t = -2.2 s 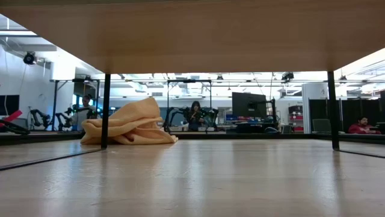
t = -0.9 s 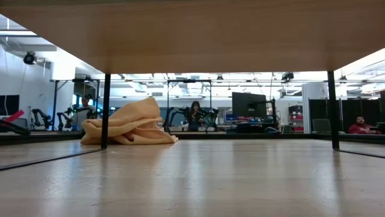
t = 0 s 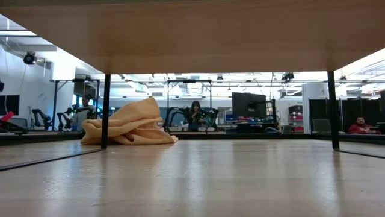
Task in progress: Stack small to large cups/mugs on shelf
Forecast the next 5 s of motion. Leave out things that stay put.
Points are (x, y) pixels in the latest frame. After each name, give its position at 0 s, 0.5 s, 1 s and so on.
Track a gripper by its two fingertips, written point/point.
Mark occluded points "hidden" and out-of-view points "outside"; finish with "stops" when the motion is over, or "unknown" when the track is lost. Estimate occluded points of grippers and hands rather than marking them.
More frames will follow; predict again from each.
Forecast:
left gripper: outside outside outside (100, 40)/(90, 36) (100, 48)/(90, 44) (100, 53)/(90, 49) stops

